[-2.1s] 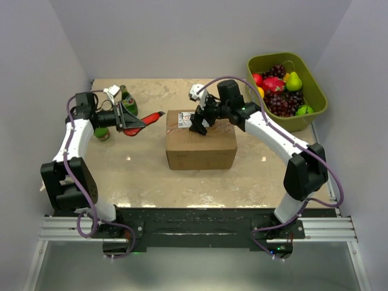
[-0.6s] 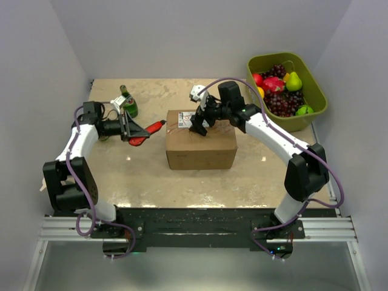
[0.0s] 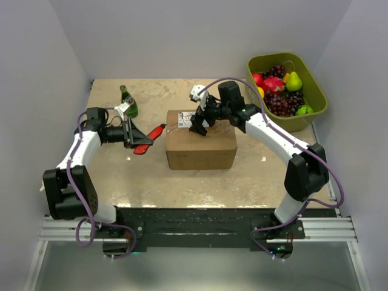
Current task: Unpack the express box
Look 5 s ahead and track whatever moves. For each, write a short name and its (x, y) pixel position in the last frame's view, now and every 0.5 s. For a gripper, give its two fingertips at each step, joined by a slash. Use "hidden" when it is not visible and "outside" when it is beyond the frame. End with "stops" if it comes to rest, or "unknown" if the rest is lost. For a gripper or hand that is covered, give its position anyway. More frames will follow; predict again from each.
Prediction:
red utility knife: (149, 139) (151, 142) (153, 145) (155, 149) (155, 151) (142, 127) (146, 139) (148, 157) (149, 172) stops
robot's left gripper: (153, 143)/(153, 141) (155, 146)/(156, 144) (158, 149)/(158, 148) (159, 152)/(159, 150) (160, 155)/(160, 153) (146, 131)/(148, 130) (151, 144)/(153, 143) (139, 159)/(144, 157) (137, 143)/(152, 143) (168, 131)/(177, 145) (171, 127)/(181, 138)
robot's right gripper: (190, 129)/(197, 110) (190, 129)/(197, 110) (190, 129)/(197, 110) (190, 129)/(197, 110) (190, 129)/(197, 111) (190, 129)/(197, 111) (189, 129)/(197, 110) (190, 128)/(198, 110) (195, 115)/(204, 96) (201, 126)/(202, 105) (202, 130)/(200, 108)

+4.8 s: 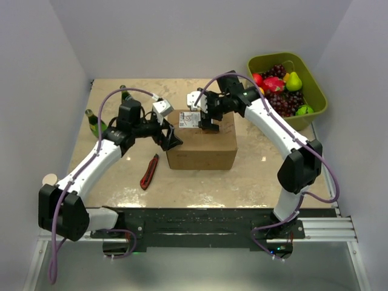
robot's left gripper: (171, 127)/(182, 141) (171, 128)/(180, 137) (170, 127)/(177, 133) (168, 126)/(174, 129) (149, 131)/(162, 129) (155, 137)/(166, 134) (167, 129)/(174, 128) (166, 137)/(176, 136) (166, 136)/(176, 137) (167, 130)/(177, 136) (165, 111)/(176, 120)
robot's right gripper: (202, 129)/(201, 108) (202, 131)/(198, 110) (202, 133)/(201, 112) (201, 135)/(201, 113) (200, 135)/(199, 113) (198, 131)/(200, 112) (194, 122)/(194, 116) (195, 120)/(195, 114) (194, 107)/(195, 104) (197, 91)/(198, 90) (201, 104)/(201, 104)

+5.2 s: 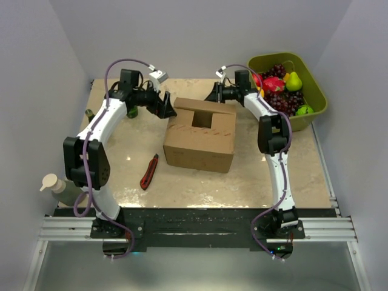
brown cardboard box: (200, 136) (200, 133) (199, 136) (199, 139) (201, 141) (202, 142) (201, 143) (198, 144) (191, 143) (181, 140) (185, 136)
silver-grey packet: hidden hidden hidden hidden hidden hidden hidden hidden (194, 144) (182, 138) (186, 133)
robot's left gripper: (166, 105)/(177, 114) (195, 88)/(199, 108) (200, 97)/(200, 117) (198, 106)/(199, 114) (198, 111)/(200, 116) (197, 114)/(199, 119) (196, 113)/(198, 117) (192, 113)/(195, 117) (179, 117)/(182, 119) (165, 112)/(168, 113) (165, 113)/(169, 113)
robot's right gripper: (201, 105)/(202, 105) (202, 89)/(203, 89) (231, 61)/(236, 55) (214, 110)/(214, 96) (217, 135)/(214, 122) (207, 142)/(205, 132) (203, 142)/(203, 138) (197, 141)/(197, 141) (201, 165)/(200, 164) (194, 163)/(193, 161) (219, 164)/(211, 144)

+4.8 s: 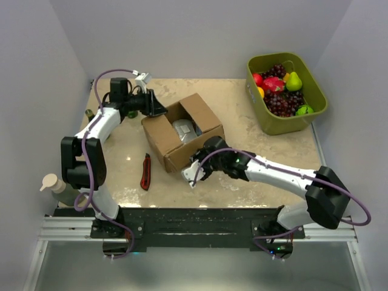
brown cardboard box: (182, 133) (189, 143) (192, 142) (189, 133) (187, 131) (184, 131) (184, 131) (196, 125) (208, 118) (213, 116) (213, 117)
blue and green sponge pack: (199, 129) hidden hidden hidden hidden hidden (205, 121) (211, 114) (217, 107) stops
silver-grey packet: (186, 133) hidden (194, 135) hidden hidden (190, 133) (190, 133) (196, 128) (203, 123) (208, 120) (208, 120)
robot's left gripper: (166, 110)/(169, 111) (172, 121)/(175, 121) (170, 114)/(173, 114) (165, 107)/(168, 107) (163, 114)/(163, 114) (163, 115)/(163, 115) (163, 115)/(163, 115) (167, 117)/(167, 117) (166, 123)/(172, 122) (159, 66)/(172, 70) (186, 103)/(202, 105)
robot's right gripper: (203, 160)/(198, 150) (217, 142)/(216, 118) (183, 108)/(189, 94) (176, 121)/(176, 121) (208, 143)/(208, 143) (198, 128)/(198, 128) (199, 95)/(199, 95) (203, 91)/(204, 90) (204, 94)/(215, 88) (202, 97)/(213, 95) (206, 95)/(217, 95)

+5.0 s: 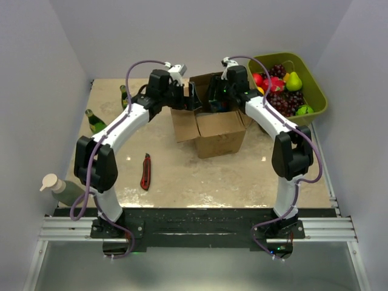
brown cardboard box: (213, 117) (214, 119) (204, 120) (196, 122) (193, 124) (193, 126) (192, 124) (187, 121) (181, 118) stops
blue and green sponge pack: (219, 104) (223, 107) (216, 109) hidden hidden hidden (210, 90) (219, 113) (233, 146) (241, 147) (241, 146)
silver-grey packet: (208, 120) hidden (203, 121) hidden (198, 128) (197, 126) (194, 123) (189, 120) (183, 118) stops
robot's left gripper: (186, 103)/(201, 105) (187, 108)/(199, 109) (191, 109)/(193, 109) (183, 93)/(184, 94) (182, 97)/(183, 98) (179, 105)/(180, 106) (175, 102)/(176, 102) (163, 100)/(165, 100) (162, 101)/(163, 101) (162, 102)/(164, 103) (163, 104)/(165, 104)
robot's right gripper: (206, 94)/(217, 95) (209, 94)/(220, 95) (204, 94)/(216, 85) (205, 119)/(209, 102) (204, 120)/(207, 103) (208, 117)/(208, 117) (210, 88)/(210, 87) (264, 73)/(264, 73) (231, 101)/(241, 89) (184, 94)/(185, 91) (185, 114)/(185, 111)

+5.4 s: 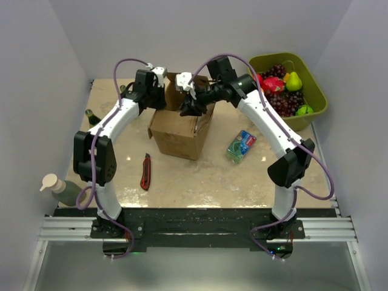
brown cardboard box: (181, 119) (181, 120) (179, 125) (181, 120) (179, 127) (180, 124) (178, 117) (176, 120) (178, 127) (179, 129) (180, 130)
silver-grey packet: (186, 121) (186, 122) (186, 127) (186, 123) (184, 129) hidden (177, 114) hidden (183, 128) hidden hidden
robot's left gripper: (164, 103)/(165, 103) (163, 104)/(164, 104) (163, 107)/(164, 107) (163, 104)/(164, 104) (162, 107)/(163, 107) (161, 106)/(163, 106) (160, 105)/(161, 105) (155, 97)/(157, 98) (161, 109)/(162, 110) (159, 109)/(161, 109) (164, 103)/(172, 104)
robot's right gripper: (180, 115)/(180, 110) (183, 99)/(183, 97) (177, 121)/(177, 119) (163, 120)/(163, 119) (175, 122)/(175, 122) (155, 142)/(155, 142) (153, 153)/(153, 153) (163, 100)/(163, 100) (172, 129)/(174, 120) (171, 126)/(179, 115) (187, 145)/(193, 135)

